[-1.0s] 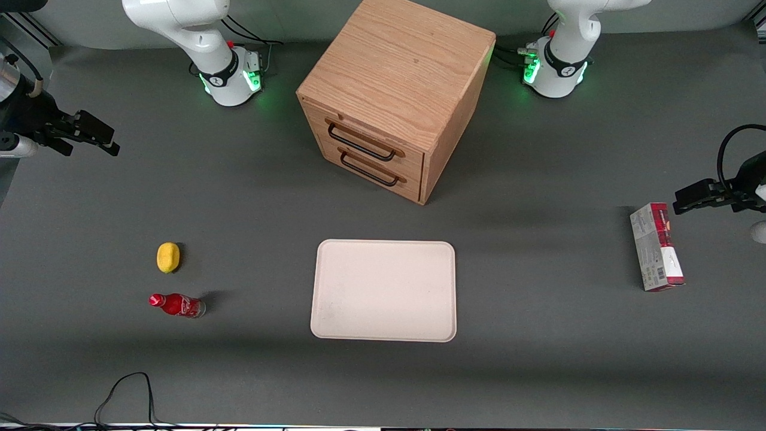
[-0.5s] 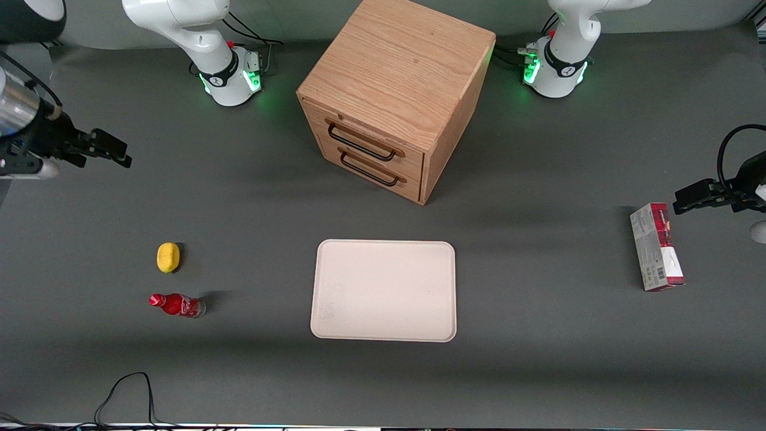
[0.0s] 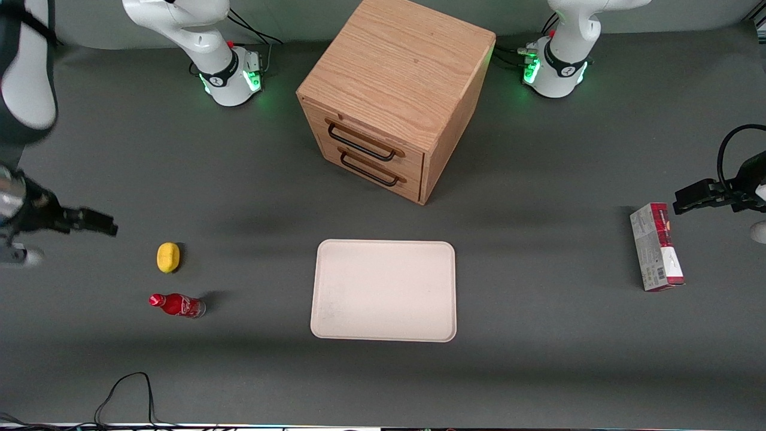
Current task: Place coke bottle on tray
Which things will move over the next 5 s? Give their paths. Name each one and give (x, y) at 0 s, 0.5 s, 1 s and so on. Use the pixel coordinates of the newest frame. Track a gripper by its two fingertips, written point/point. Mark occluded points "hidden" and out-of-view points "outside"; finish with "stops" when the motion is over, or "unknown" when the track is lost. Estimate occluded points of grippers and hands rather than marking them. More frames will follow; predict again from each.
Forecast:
red coke bottle: (180, 305) (180, 305) (180, 305) (181, 305) (183, 305) (169, 289) (196, 267) (255, 284) (314, 302) (322, 312) (324, 315)
gripper: (73, 228)/(115, 230) (112, 286)/(149, 284) (136, 298)/(171, 297) (150, 304)/(183, 302) (162, 305)/(174, 304) (144, 290)/(157, 290) (164, 263)/(180, 266) (251, 276)/(266, 278) (294, 298)/(308, 299) (308, 306)/(320, 308) (291, 313)/(321, 315)

